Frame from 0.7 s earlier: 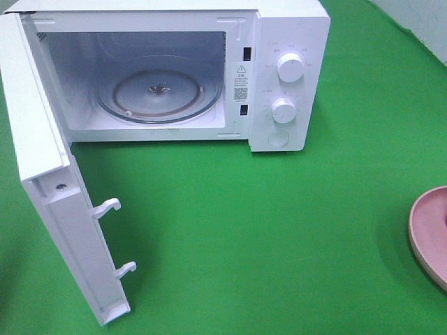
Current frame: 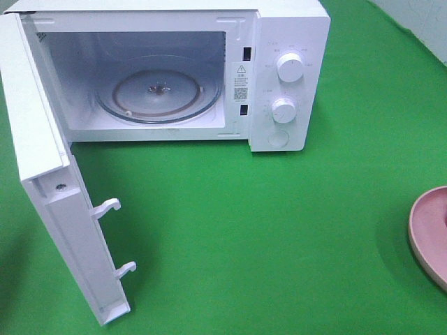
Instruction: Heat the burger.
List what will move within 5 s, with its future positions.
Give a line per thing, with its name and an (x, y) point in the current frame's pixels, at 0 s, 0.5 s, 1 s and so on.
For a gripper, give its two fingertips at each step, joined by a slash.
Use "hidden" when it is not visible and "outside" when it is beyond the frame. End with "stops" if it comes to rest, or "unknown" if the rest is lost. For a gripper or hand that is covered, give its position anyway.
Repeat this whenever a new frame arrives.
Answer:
white microwave door: (54, 165) (54, 165) (74, 157) (108, 138) (126, 119) (132, 104) (138, 89) stops
black gripper: outside (15, 144)/(22, 177) (42, 145)/(49, 179) (87, 135)/(101, 165) (125, 117)/(145, 141) (159, 98)/(182, 118) (194, 80)/(220, 95) (210, 103)/(227, 123) (222, 136)/(228, 164) (198, 192)/(199, 224) (86, 162)/(89, 191)

